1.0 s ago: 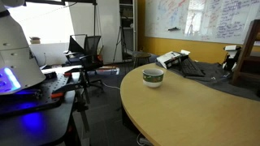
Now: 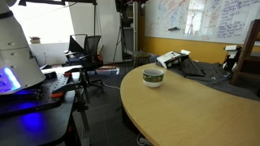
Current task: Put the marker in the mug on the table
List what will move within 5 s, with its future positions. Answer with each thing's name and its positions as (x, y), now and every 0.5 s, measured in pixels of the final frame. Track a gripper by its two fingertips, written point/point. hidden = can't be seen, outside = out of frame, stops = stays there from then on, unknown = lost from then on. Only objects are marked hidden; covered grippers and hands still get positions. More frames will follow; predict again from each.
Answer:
green and white mug: (153, 78) (153, 78) (153, 78) (153, 78) (153, 78) (153, 78) (153, 78) (153, 78) (154, 78) (159, 80) (161, 81)
gray marker with blue cap: hidden hidden hidden hidden hidden hidden hidden hidden (152, 72) (161, 71) (160, 70)
gripper: (143, 16)/(127, 21) (150, 40)/(137, 40) (156, 53)/(143, 50) (156, 54)/(144, 51) (153, 68)/(144, 64) (156, 71)/(152, 69) (152, 77)/(147, 73) (150, 75)/(147, 74) (152, 72)/(149, 71) (164, 73)/(160, 72) (163, 75)/(158, 74)

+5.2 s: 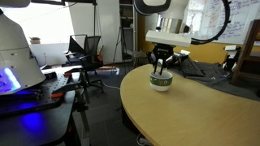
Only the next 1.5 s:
gray marker with blue cap: (158, 69) (155, 78) (157, 90) (158, 103)
gripper: (161, 74)/(156, 73) (156, 85)/(150, 83) (155, 97)/(150, 96) (168, 102)/(158, 100)

